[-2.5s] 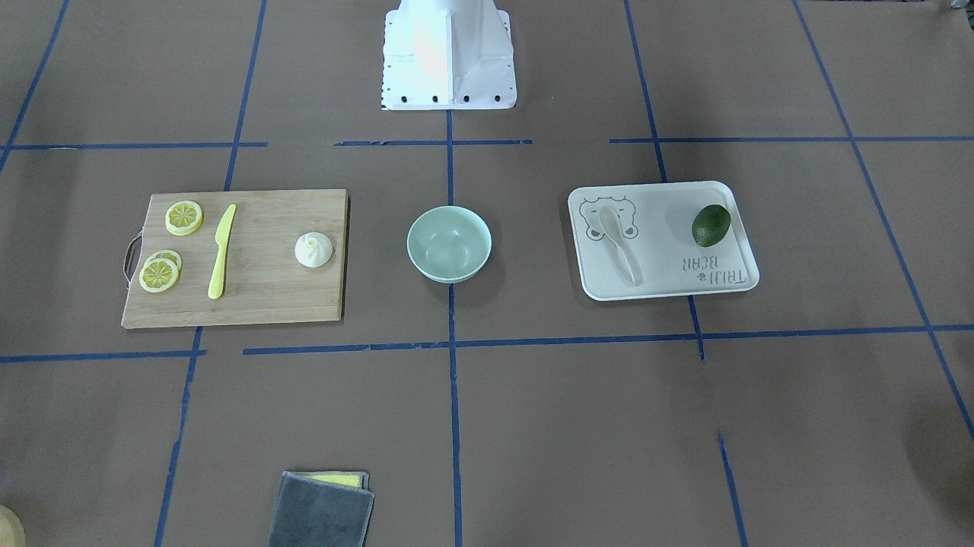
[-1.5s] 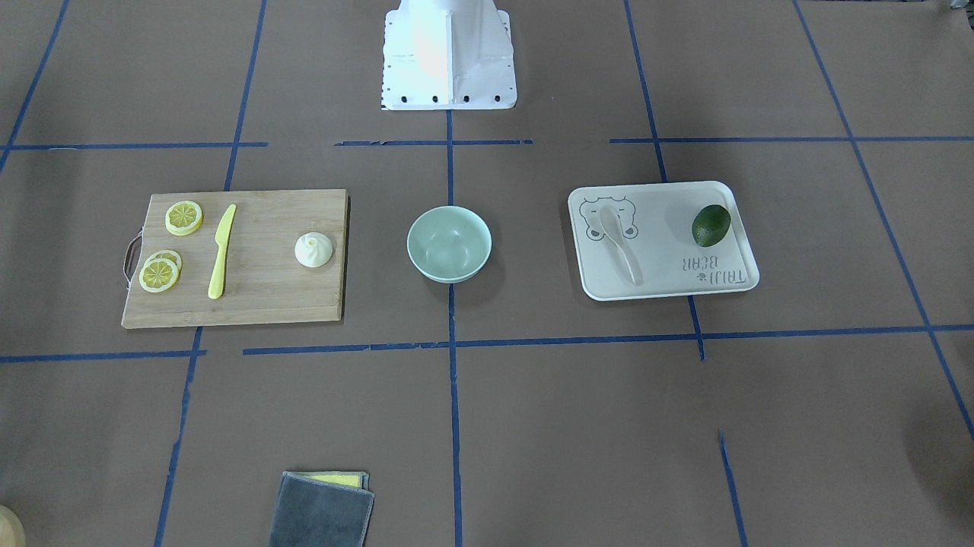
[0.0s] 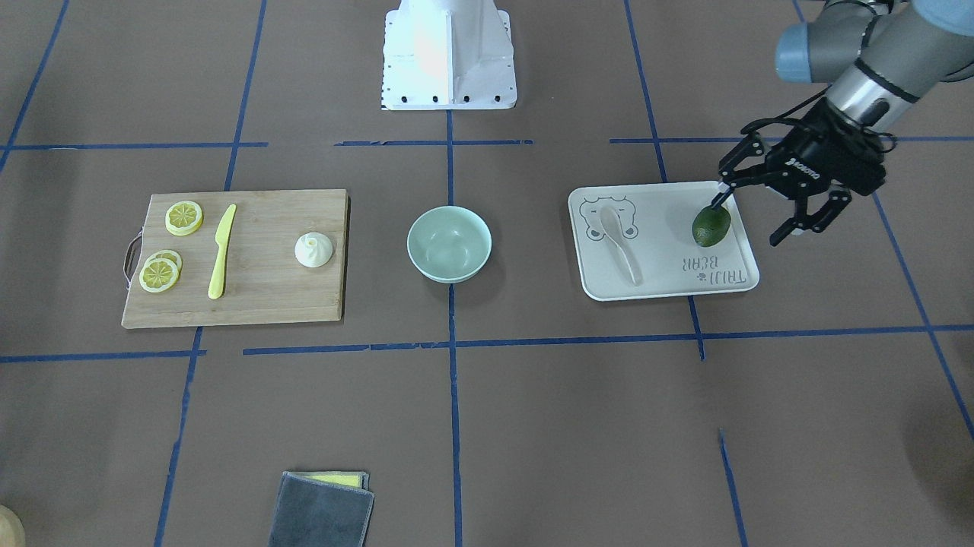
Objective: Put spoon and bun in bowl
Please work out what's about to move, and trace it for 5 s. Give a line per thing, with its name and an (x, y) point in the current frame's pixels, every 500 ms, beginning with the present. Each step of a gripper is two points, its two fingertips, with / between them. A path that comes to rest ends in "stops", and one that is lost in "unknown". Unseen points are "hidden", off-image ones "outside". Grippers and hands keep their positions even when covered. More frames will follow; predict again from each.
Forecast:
white spoon: (618, 243) (618, 243) (618, 243) (618, 243) (618, 243) (618, 243) (612, 241) (562, 243) (498, 246) (487, 249) (475, 251)
robot's left gripper: (770, 242)/(715, 210) (705, 246)/(657, 236) (658, 258)/(622, 258) (643, 258)/(608, 259) (636, 256)/(604, 257) (628, 258)/(613, 259) (623, 257)/(614, 257) (585, 266)/(577, 268) (509, 260)/(502, 263) (478, 255)/(471, 259) (488, 243)/(457, 254)

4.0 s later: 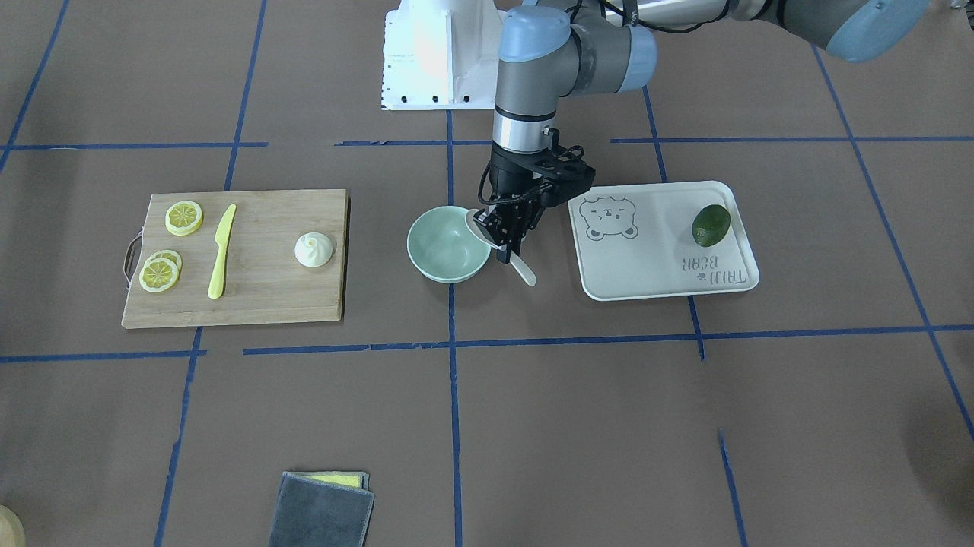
white spoon: (499, 246) (488, 249) (476, 251) (464, 254) stops
robot's left gripper: (513, 260)/(506, 264) (479, 256)/(471, 259) (486, 245)/(458, 255) (549, 222)/(492, 221) (739, 264)/(673, 244) outside/(906, 236) outside/(972, 181) outside stops
robot's right gripper: outside outside outside outside outside outside (102, 188)/(35, 218) (235, 212)/(173, 232) (318, 229)/(262, 243) (336, 237)/(284, 249) (314, 251)/(308, 253)

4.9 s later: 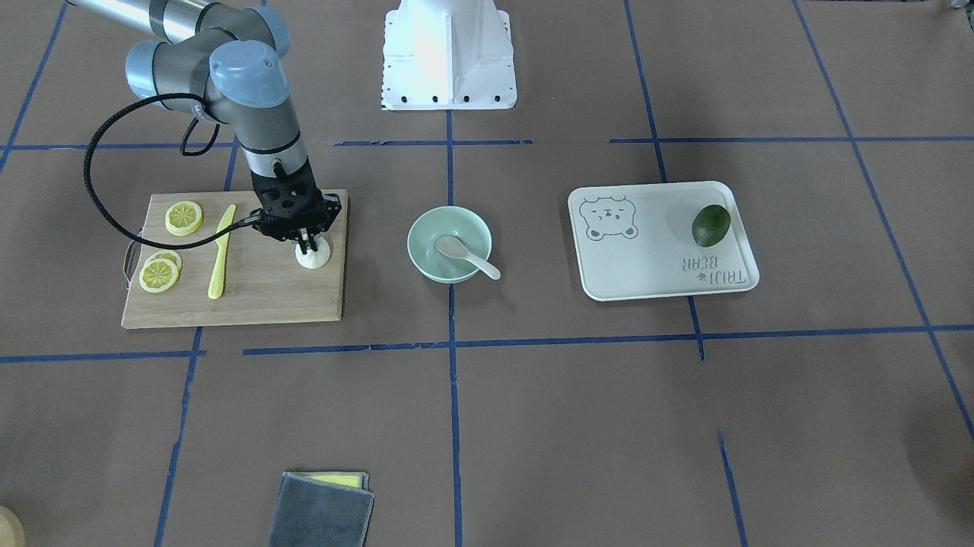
white round bun: (314, 249) (363, 248) (412, 246) (447, 244) (440, 243) (434, 241) stops
robot's left gripper: outside outside outside outside outside outside outside/(960, 162) stops
robot's right gripper: (317, 250)/(305, 253) (340, 247)/(336, 248) (426, 245)/(423, 246) (458, 238)/(440, 240) (428, 227)/(368, 234) (221, 277)/(145, 296) outside outside outside stops

